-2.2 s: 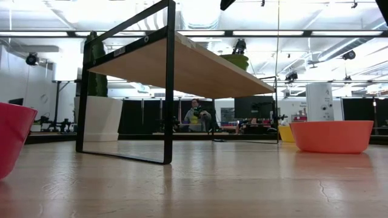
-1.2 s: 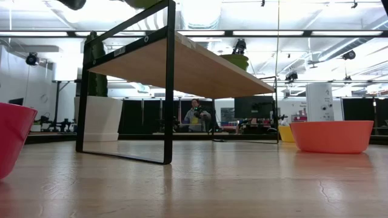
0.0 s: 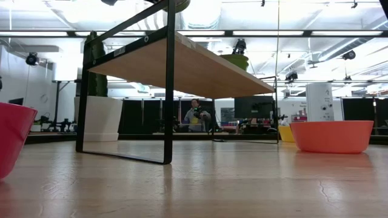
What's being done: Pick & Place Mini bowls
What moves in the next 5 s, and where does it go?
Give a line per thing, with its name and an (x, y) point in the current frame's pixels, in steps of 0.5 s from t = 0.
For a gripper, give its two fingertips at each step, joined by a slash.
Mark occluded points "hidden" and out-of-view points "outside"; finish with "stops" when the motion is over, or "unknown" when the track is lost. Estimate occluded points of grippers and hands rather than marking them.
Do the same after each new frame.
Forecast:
green mini bowl: (172, 2) (173, 1) (178, 1) (182, 1) hidden hidden hidden hidden (212, 7) (220, 22) (218, 34)
robot's left gripper: (156, 1)/(156, 1) outside outside outside outside outside outside outside (193, 3)/outside (204, 25)/(207, 16) (198, 39)/(202, 31)
robot's right gripper: outside outside outside outside outside outside outside outside outside (234, 13)/(234, 13) (229, 26)/(229, 26)

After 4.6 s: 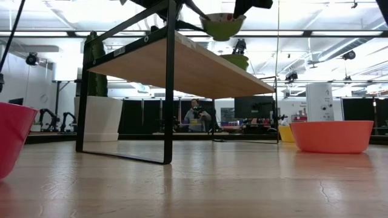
green mini bowl: (222, 26) (216, 38) (215, 38) (218, 38) (222, 45) (225, 51) (233, 61) stops
robot's left gripper: (204, 30)/(207, 21) (197, 41)/(201, 33) (196, 42)/(200, 34) (195, 43)/(201, 29) (188, 40)/(194, 26) (175, 20)/(180, 5) (168, 7)/outside stops
robot's right gripper: (234, 17)/(234, 17) (230, 29)/(230, 29) (231, 30)/(231, 30) (232, 30)/(232, 30) (233, 33)/(233, 33) (238, 45)/(238, 45) (242, 56)/(242, 56) (240, 55)/(241, 56) (236, 49)/(241, 53) (239, 52)/(240, 53) (240, 57)/(241, 57)

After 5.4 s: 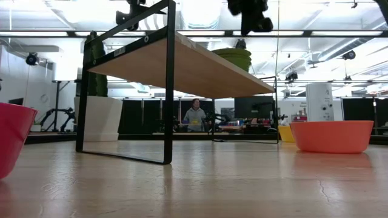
orange mini bowl: (332, 137) (332, 137) (332, 137) (332, 137) (332, 137) (332, 137) (330, 137) (326, 136) (323, 136) stops
robot's right gripper: (242, 36)/(242, 36) (247, 7)/(247, 8) outside outside/(329, 9) (350, 29)/(344, 34) (354, 80)/(346, 84) (356, 107)/(349, 109) (367, 133)/(360, 134) (343, 118)/(335, 118) (345, 124)/(333, 123) (337, 134)/(333, 133)

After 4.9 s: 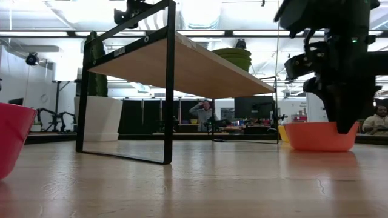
orange mini bowl: (321, 136) (317, 115) (298, 59) (258, 25) (206, 29) (192, 39) (190, 46) stops
robot's right gripper: (342, 134)/(336, 133) (336, 121)/(336, 121) (318, 35)/(318, 35) (277, 2)/(277, 2) (222, 18)/(222, 18) (203, 37)/(203, 37) (204, 40)/(203, 40) (214, 23)/(208, 25) outside (242, 1)/(245, 4) (251, 18)/(255, 21)

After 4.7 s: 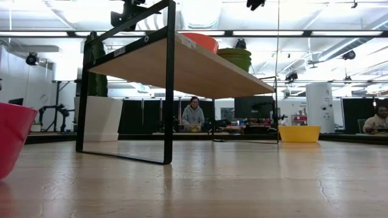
yellow mini bowl: (299, 134) (299, 134) (299, 134) (299, 134) (299, 134) (299, 134) (299, 134) (298, 134) (300, 134) (305, 133) (310, 133)
robot's right gripper: (247, 7)/(250, 10) (256, 29)/(259, 31) (283, 71)/(287, 72) (294, 97)/(298, 99) (303, 111)/(304, 112) (289, 117)/(290, 118) (305, 127)/(305, 129) (297, 123)/(297, 123) (297, 125)/(297, 126) (304, 130)/(304, 131) (308, 131)/(308, 131)

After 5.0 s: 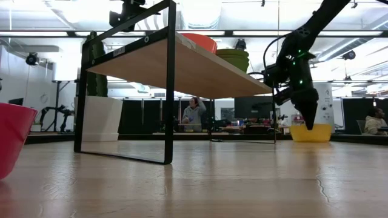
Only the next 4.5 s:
yellow mini bowl: (310, 133) (300, 95) (289, 57) (252, 20) (216, 21) (194, 26) (188, 21) (188, 20) (189, 22) (188, 29)
robot's left gripper: (159, 13)/outside (159, 13)/outside (159, 13)/outside (158, 14)/outside (155, 18)/(160, 1) (149, 25)/(155, 9) stops
robot's right gripper: (308, 131)/(308, 131) (307, 95)/(307, 95) (296, 50)/(296, 50) (270, 6)/(270, 6) (227, 5)/(226, 5) (213, 27)/(213, 27) (208, 16)/(208, 16) (211, 19)/(211, 19) (211, 22)/(210, 22) (212, 21)/(206, 22)

